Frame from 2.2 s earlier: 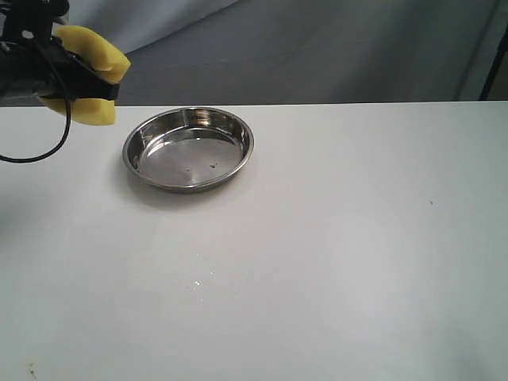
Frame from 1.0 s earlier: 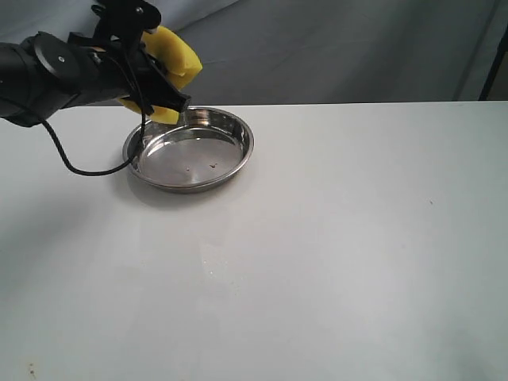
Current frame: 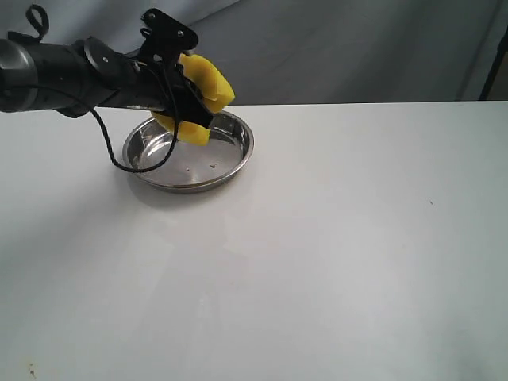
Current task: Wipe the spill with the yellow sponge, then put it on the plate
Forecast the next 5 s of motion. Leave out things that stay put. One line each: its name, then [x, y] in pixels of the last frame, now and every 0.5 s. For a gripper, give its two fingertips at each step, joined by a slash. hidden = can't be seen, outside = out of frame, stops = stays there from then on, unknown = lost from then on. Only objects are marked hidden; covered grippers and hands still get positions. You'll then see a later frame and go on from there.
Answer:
yellow sponge: [194, 100] [199, 113] [205, 127] [215, 136] [217, 137] [219, 138] [218, 139] [190, 131] [181, 146] stops
robot's left gripper: [199, 95]/[205, 99] [200, 113]/[206, 117] [183, 107]/[213, 123] [174, 100]/[218, 123] [185, 116]/[225, 137] [201, 131]/[227, 145] [211, 143]/[213, 144] [186, 130]/[187, 131] [164, 109]/[200, 126] [165, 72]/[184, 77] [86, 93]/[86, 93]

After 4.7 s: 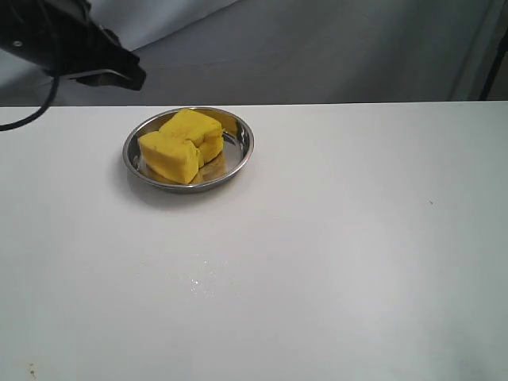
robot's left gripper: [139, 79]/[147, 82] [40, 129]/[40, 129] outside outside outside outside outside outside outside outside outside

